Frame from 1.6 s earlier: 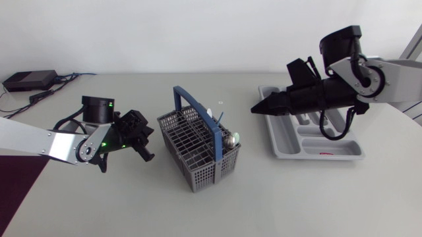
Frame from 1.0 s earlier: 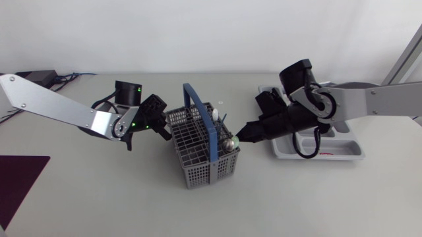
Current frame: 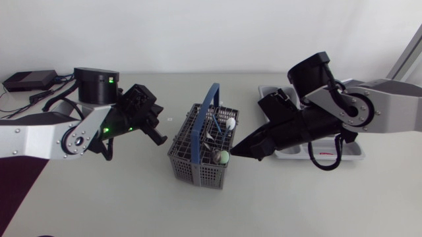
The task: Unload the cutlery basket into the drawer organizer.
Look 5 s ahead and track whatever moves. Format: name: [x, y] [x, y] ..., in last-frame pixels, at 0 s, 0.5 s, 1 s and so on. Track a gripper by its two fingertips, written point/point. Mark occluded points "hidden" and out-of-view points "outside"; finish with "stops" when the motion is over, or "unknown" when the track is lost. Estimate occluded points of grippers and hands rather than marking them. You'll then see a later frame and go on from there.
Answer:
light green spoon: [220, 166] [220, 166] [220, 166] [220, 165] [235, 146] [257, 128] [287, 134] [317, 139] [329, 145] [328, 150] [328, 153]
robot's left gripper: [163, 114]/[166, 117] [177, 140]/[179, 144] [182, 171]/[184, 175] [186, 174]/[187, 179] [186, 175]/[188, 179] [189, 177]/[190, 182] stops
robot's right gripper: [229, 154]/[236, 150] [225, 159]/[231, 154] [222, 160]/[226, 156] [222, 157]/[222, 157] [231, 143]/[231, 143] [280, 106]/[280, 106] [332, 119]/[332, 119] [327, 131]/[327, 131] [311, 134]/[325, 130] [254, 142]/[267, 136] [228, 150]/[239, 145]

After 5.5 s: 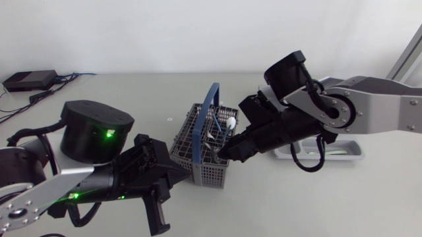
small metal spoon: [216, 161] [216, 161] [216, 149] [264, 125] [305, 121] [320, 136] [325, 140] [326, 150] stops
robot's left gripper: [189, 180]/[191, 186] [189, 181]/[191, 186] [189, 181]/[191, 187] [189, 181]/[191, 187] [188, 183]/[189, 188] [187, 183]/[189, 188] [187, 183]/[189, 188] [185, 186]/[186, 191] [184, 196]/[185, 201] [182, 189]/[184, 194] [176, 174]/[177, 177]
robot's right gripper: [217, 157]/[223, 154] [216, 158]/[217, 158] [214, 149]/[214, 149] [269, 100]/[269, 100] [316, 120]/[316, 120] [318, 129]/[318, 129] [315, 134]/[315, 134] [312, 134]/[324, 131] [262, 111]/[272, 110] [234, 105]/[235, 105] [234, 121]/[234, 121]

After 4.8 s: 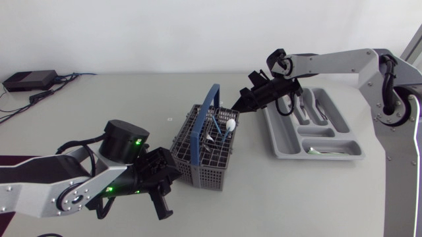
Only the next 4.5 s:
gray cutlery basket with blue handle: [204, 144] [209, 145] [213, 142] stops
thin blue stick: [222, 142] [215, 147] [206, 145] [206, 145] [206, 145] [206, 145] [206, 142] [207, 126] [245, 111] [294, 111]
white spoon: [228, 131] [229, 141] [225, 146] [225, 146] [225, 146] hidden hidden [225, 146] stops
robot's left gripper: [180, 180]/[181, 183] [173, 162]/[174, 165] [168, 137]/[170, 140] [167, 143]/[169, 147] [174, 164]/[175, 168] [180, 168]/[181, 173] [180, 169]/[181, 174] [182, 170]/[183, 174] stops
robot's right gripper: [229, 114]/[230, 114] [244, 130]/[244, 130] [258, 128]/[261, 127] [231, 149]/[238, 132] [207, 154]/[213, 136] [201, 147]/[204, 138] [200, 136]/[200, 136] [199, 115]/[199, 115] [262, 85]/[262, 85] [293, 98]/[293, 98]

